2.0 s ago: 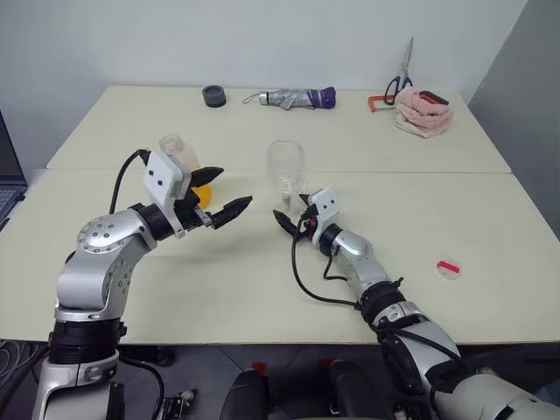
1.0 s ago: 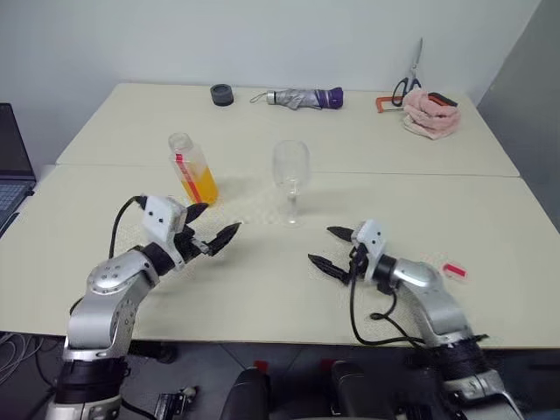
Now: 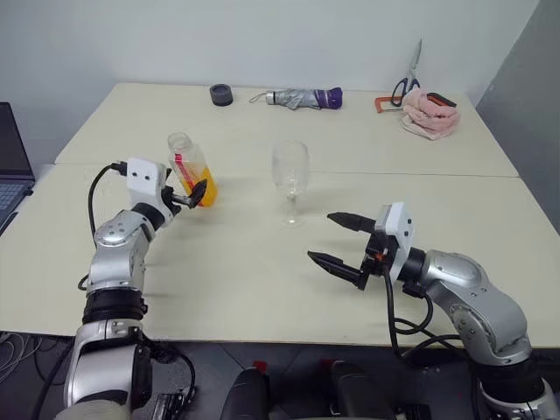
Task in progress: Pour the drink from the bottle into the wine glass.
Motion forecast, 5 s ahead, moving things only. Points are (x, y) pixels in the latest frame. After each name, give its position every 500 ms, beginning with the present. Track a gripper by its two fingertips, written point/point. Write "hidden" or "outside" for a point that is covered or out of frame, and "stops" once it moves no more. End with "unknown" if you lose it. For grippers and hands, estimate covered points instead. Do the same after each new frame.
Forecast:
clear bottle of orange drink: (194, 171) (194, 171) (192, 171) (209, 155) (243, 125) (256, 124) (260, 121) (259, 118) (258, 112) (257, 110) (254, 106)
left gripper: (171, 170)/(207, 179) (175, 165)/(212, 174) (177, 163)/(206, 168) (193, 147)/(224, 154) (232, 116)/(259, 130) (255, 106)/(265, 135) (267, 103)/(265, 133) (265, 100)/(262, 131) (266, 94)/(261, 127) (265, 94)/(259, 126) (262, 90)/(255, 123)
right gripper: (307, 253)/(326, 215) (303, 254)/(319, 213) (302, 254)/(318, 213) (318, 226)/(343, 186) (317, 205)/(347, 172) (318, 208)/(347, 175) (329, 209)/(357, 175) (339, 207)/(367, 173) (339, 209)/(366, 174) (338, 209)/(365, 174) (335, 213)/(361, 177)

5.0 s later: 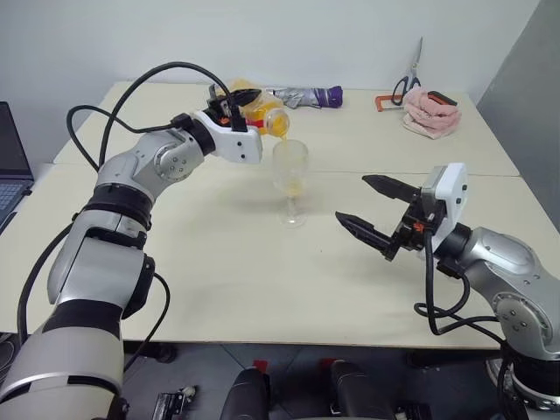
clear bottle of orange drink: (254, 106) (255, 103) (255, 102) (255, 100) (255, 99) (255, 97) (254, 92) (255, 94) (258, 95) (248, 94) (214, 125)
left gripper: (262, 90)/(255, 123) (263, 87)/(257, 120) (265, 84)/(258, 116) (264, 83)/(257, 115) (264, 82)/(257, 114) (263, 80)/(256, 112) (263, 74)/(256, 108) (264, 78)/(258, 110) (264, 75)/(261, 108) (239, 84)/(262, 104) (201, 117)/(231, 125)
right gripper: (335, 213)/(361, 177) (333, 210)/(361, 174) (335, 210)/(363, 174) (334, 212)/(362, 176) (333, 214)/(361, 178) (331, 218)/(358, 181) (332, 218)/(358, 181) (331, 219)/(358, 182) (331, 220)/(357, 182) (326, 220)/(353, 182) (309, 234)/(332, 193)

